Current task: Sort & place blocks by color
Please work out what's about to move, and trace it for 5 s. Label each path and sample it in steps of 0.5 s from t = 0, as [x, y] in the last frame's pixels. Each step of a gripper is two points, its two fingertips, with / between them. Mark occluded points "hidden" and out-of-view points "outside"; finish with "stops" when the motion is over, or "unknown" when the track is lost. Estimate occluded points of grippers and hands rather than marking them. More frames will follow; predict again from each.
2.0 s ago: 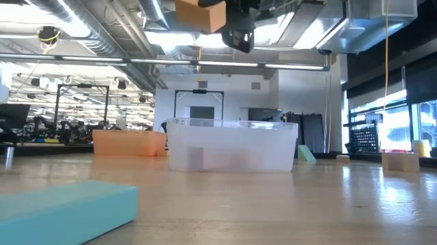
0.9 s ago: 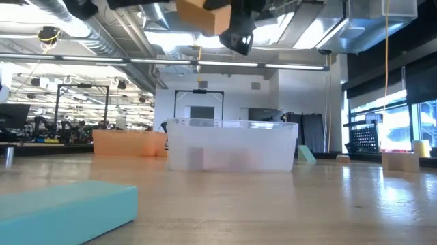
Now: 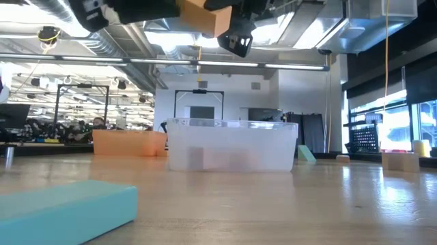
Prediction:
long orange block: [204, 17] [207, 15] [210, 10] [205, 15] [196, 24] [186, 39] [186, 56] [178, 86] [149, 102] [131, 114] [128, 118]
robot's left gripper: [199, 0]/[181, 10] [210, 2]/[195, 11] outside/[195, 2] [201, 5]/[189, 9] [195, 18]/[182, 21] [187, 34]/[173, 36] [186, 51]/[175, 53] [177, 80]/[174, 84] [145, 90]/[148, 95] [126, 111]/[131, 114] [128, 115]/[133, 116]
robot's right gripper: [209, 10]/[207, 32] [209, 10]/[208, 31] [211, 3]/[209, 25] outside/[206, 30] [206, 9]/[204, 35] [210, 29]/[209, 51] [215, 26]/[213, 43] [224, 32]/[224, 44] stops

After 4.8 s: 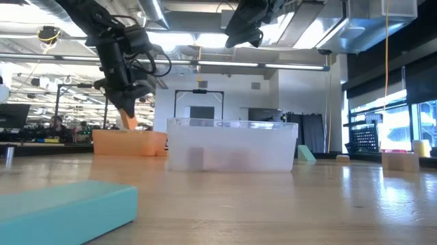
orange plastic bin: [130, 143] [130, 143] [130, 143] [125, 143] [119, 142] stops
robot's left gripper: [126, 114]/[132, 116] [125, 114]/[133, 116] [161, 114]/[167, 112] [159, 133]/[161, 134] [165, 122]/[165, 122] [154, 80]/[154, 80] [147, 52]/[147, 52] [145, 50]/[145, 49] [143, 51]/[143, 51] stops
robot's right gripper: [226, 35]/[226, 46] [226, 35]/[226, 46] [226, 35]/[226, 46] [227, 35]/[226, 46] [234, 40]/[233, 51] [245, 73]/[253, 78] [260, 112]/[267, 114] [261, 144]/[268, 144] [259, 144]/[265, 144] [259, 144]/[265, 144] [260, 146]/[269, 144]

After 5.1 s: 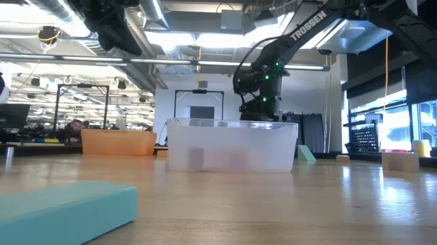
small orange block: hidden hidden hidden [238, 112] [228, 96] [221, 83] [221, 83] [220, 80] stops
robot's left gripper: [141, 53]/[141, 53] [140, 54]/[140, 53] [139, 55]/[139, 55] [140, 56]/[140, 55] [149, 53]/[148, 53] [158, 47]/[157, 46] [161, 49]/[160, 50] [164, 56]/[160, 60] [160, 55]/[153, 60] [156, 56]/[148, 61] [156, 56]/[148, 62]
robot's right gripper: [260, 149]/[269, 148] [262, 163]/[269, 161] [263, 161]/[267, 160] [239, 126]/[242, 126] [224, 92]/[226, 95] [221, 88]/[222, 91] [221, 87]/[222, 91] [220, 82]/[221, 88] [221, 79]/[220, 85] stops

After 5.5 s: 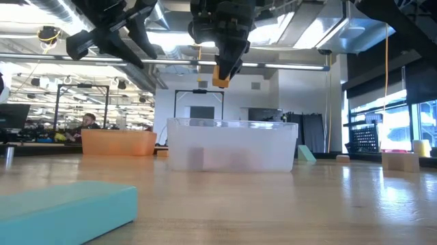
small orange block: [221, 77] [221, 76] [222, 74] [222, 73] [221, 71] [214, 57] [205, 38] [202, 30] stops
robot's left gripper: [156, 58]/[146, 66] [159, 57]/[144, 68] [160, 56]/[145, 67] [158, 50]/[140, 60] [146, 41]/[122, 43] [165, 35]/[150, 43] [180, 9]/[168, 21] [199, 13]/[190, 27] [201, 15]/[195, 29] [206, 23]/[199, 37] [206, 25]/[202, 34]
robot's right gripper: [222, 79]/[222, 86] [222, 79]/[221, 86] [222, 79]/[221, 85] [224, 75]/[222, 83] [224, 74]/[222, 82] [218, 68]/[215, 77] [206, 32]/[202, 43] [202, 29]/[199, 40] stops

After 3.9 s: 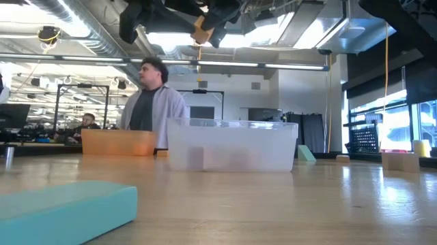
small orange block: [202, 30] [202, 30] [202, 30] [201, 30] [175, 61] [144, 69] hidden hidden hidden hidden hidden
robot's left gripper: [202, 14]/[195, 29] [205, 24]/[198, 37] [207, 24]/[202, 35] [204, 30]/[200, 37] [179, 59]/[174, 66] [145, 64]/[145, 69] [126, 104]/[131, 107] [127, 135]/[131, 137] [129, 128]/[135, 130] [136, 88]/[139, 86] [129, 68]/[128, 64]
robot's right gripper: [203, 29]/[199, 40] [203, 27]/[199, 38] [202, 27]/[198, 37] [203, 26]/[197, 40] [214, 51]/[211, 63] [220, 65]/[220, 74] [224, 79]/[229, 83] [226, 82]/[232, 83] [230, 79]/[234, 81] [243, 40]/[246, 46] [279, 30]/[284, 36]

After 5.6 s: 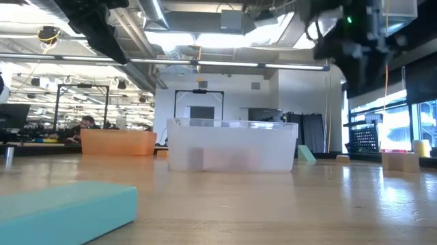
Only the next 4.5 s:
plain wooden block: [400, 162] [400, 162] [400, 162] [369, 149] [337, 135] [284, 103] [244, 97] hidden hidden hidden
robot's left gripper: [126, 62]/[123, 55] [125, 59]/[119, 52] [125, 59]/[119, 52] [124, 59]/[119, 52] [124, 59]/[119, 52] [123, 60]/[117, 53] [122, 61]/[116, 54] [121, 62]/[115, 55] [121, 62]/[115, 55] [117, 64]/[111, 58]
robot's right gripper: [355, 94]/[369, 90] [388, 143]/[405, 137] [395, 159]/[414, 154] [395, 173]/[404, 172] [336, 145]/[340, 146] [267, 83]/[271, 86] [239, 105]/[242, 107] [243, 130]/[246, 133] [242, 127]/[246, 131] [243, 89]/[247, 93]

